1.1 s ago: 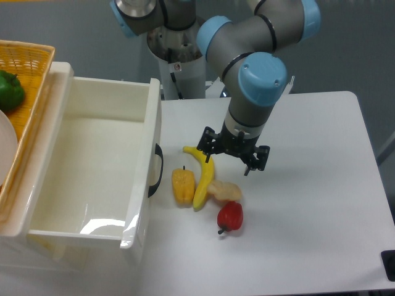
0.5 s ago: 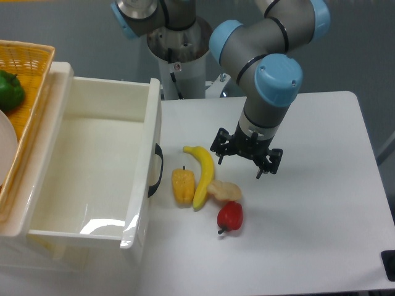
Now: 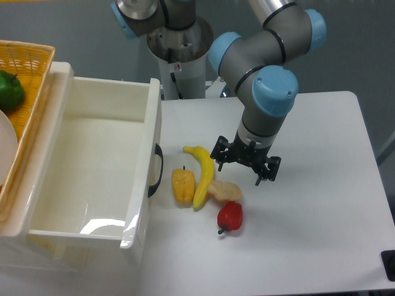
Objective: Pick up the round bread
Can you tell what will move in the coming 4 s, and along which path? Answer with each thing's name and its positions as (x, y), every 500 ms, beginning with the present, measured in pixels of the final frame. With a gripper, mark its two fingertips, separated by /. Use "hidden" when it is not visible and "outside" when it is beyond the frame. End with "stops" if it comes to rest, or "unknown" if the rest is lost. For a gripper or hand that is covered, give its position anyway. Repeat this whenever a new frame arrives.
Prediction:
round tan bread: (225, 191) (225, 191) (225, 191) (225, 191) (225, 191) (224, 191) (222, 192) (224, 184) (221, 161)
gripper: (255, 183)/(221, 170) (254, 187)/(222, 175) (251, 194)/(221, 177) (241, 198)/(217, 175) (234, 203)/(210, 180) (228, 203)/(210, 183) (221, 196)/(218, 193) (225, 189)/(222, 186) (222, 163)/(219, 160)

